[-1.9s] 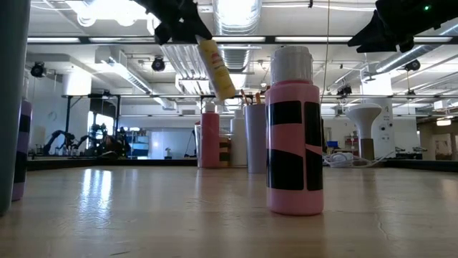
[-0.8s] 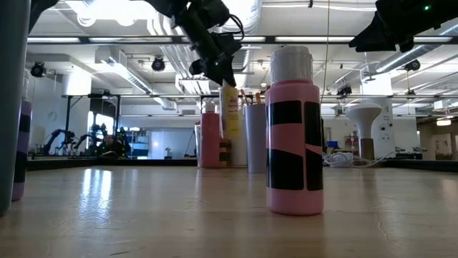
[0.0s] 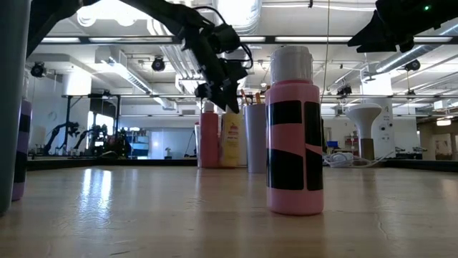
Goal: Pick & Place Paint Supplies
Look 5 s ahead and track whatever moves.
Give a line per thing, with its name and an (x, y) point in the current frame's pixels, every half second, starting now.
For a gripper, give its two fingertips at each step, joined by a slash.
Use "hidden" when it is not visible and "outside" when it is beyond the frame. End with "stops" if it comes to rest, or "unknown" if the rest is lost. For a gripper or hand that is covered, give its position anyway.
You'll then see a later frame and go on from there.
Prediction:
robot's left gripper: (232, 114)/(237, 113) (231, 119)/(237, 117) (229, 119)/(235, 118) (232, 107)/(239, 104) (221, 79)/(228, 73) (208, 32)/(212, 21) outside outside outside outside outside

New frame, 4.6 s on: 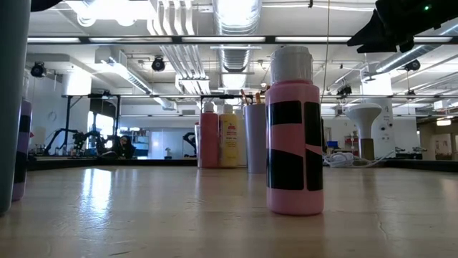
black paint bottle: (9, 100) (9, 100) (9, 100) (13, 101) (18, 102) (54, 100) (97, 97) (180, 108) (213, 79) (221, 58) (240, 71)
robot's left gripper: outside outside outside outside outside outside (116, 12)/outside (187, 51)/(187, 42) (215, 40)/(218, 33) (215, 23)/(220, 19) (236, 39)/(240, 36)

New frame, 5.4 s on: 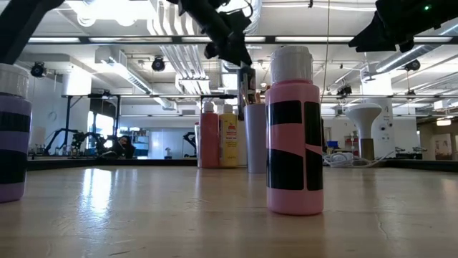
black paint bottle: (248, 92) (247, 107) (247, 119) (247, 125) (247, 130) (247, 134) stops
robot's left gripper: (245, 64)/(250, 61) (245, 75)/(249, 72) (244, 95)/(248, 93) (244, 105)/(248, 103) (246, 109)/(250, 107) (246, 108)/(250, 107) (247, 108)/(251, 107) (247, 109)/(250, 108) (246, 95)/(252, 91) (249, 46)/(256, 38) (210, 0)/outside

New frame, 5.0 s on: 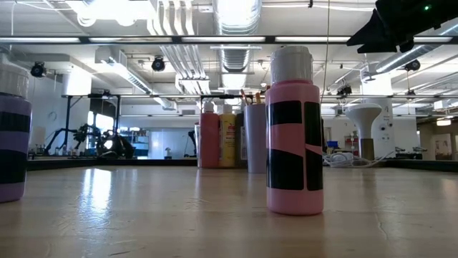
purple paint bottle with black tape: (11, 135) (11, 135) (11, 135) (11, 135) (11, 135) (11, 135) (11, 135) (28, 136) (86, 127) (144, 118) (203, 110)
robot's left gripper: (210, 0)/outside outside (44, 17)/outside (15, 52)/outside outside outside outside (15, 196)/outside (42, 175)/outside (102, 154)/(89, 155) (215, 129)/(217, 124)

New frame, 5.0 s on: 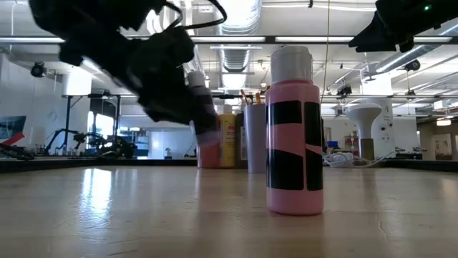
purple paint bottle with black tape: (203, 110) (254, 122) (306, 134) (327, 139) stops
robot's left gripper: (215, 129)/(217, 124) (272, 136)/(275, 133) (328, 148)/(335, 146) (335, 163)/(344, 161) (336, 156)/(351, 153) (289, 133)/(295, 128) (208, 54)/(205, 38) (141, 47)/(133, 31) (129, 75)/(119, 65) (131, 89)/(127, 86) (127, 104)/(124, 103)
robot's right gripper: (348, 46)/(355, 51) (349, 46)/(355, 51) (348, 45)/(355, 51) (347, 45)/(356, 52) (347, 44)/(356, 52) (347, 45)/(356, 52) (348, 45)/(355, 51) (348, 45)/(355, 51) (344, 43)/(350, 49) (334, 51)/(336, 59) (352, 44)/(341, 57)

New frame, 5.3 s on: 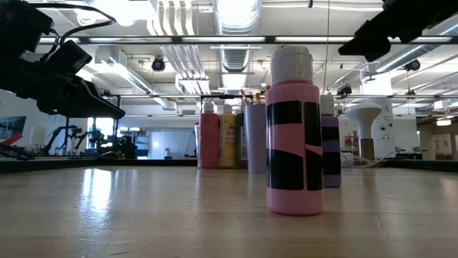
purple paint bottle with black tape: (326, 142) (326, 142) (326, 142) (326, 142) (326, 142) (333, 116) (327, 49) hidden hidden (318, 89) (318, 109)
robot's right gripper: (356, 33)/(340, 49) (360, 62)/(337, 78) (342, 86)/(322, 98) (326, 103)/(312, 112) (319, 105)/(311, 110) (323, 94)/(317, 97) (326, 19)/(325, 22) (297, 28)/(299, 31) (297, 55)/(298, 57) (313, 73)/(315, 76) (314, 103)/(317, 104)

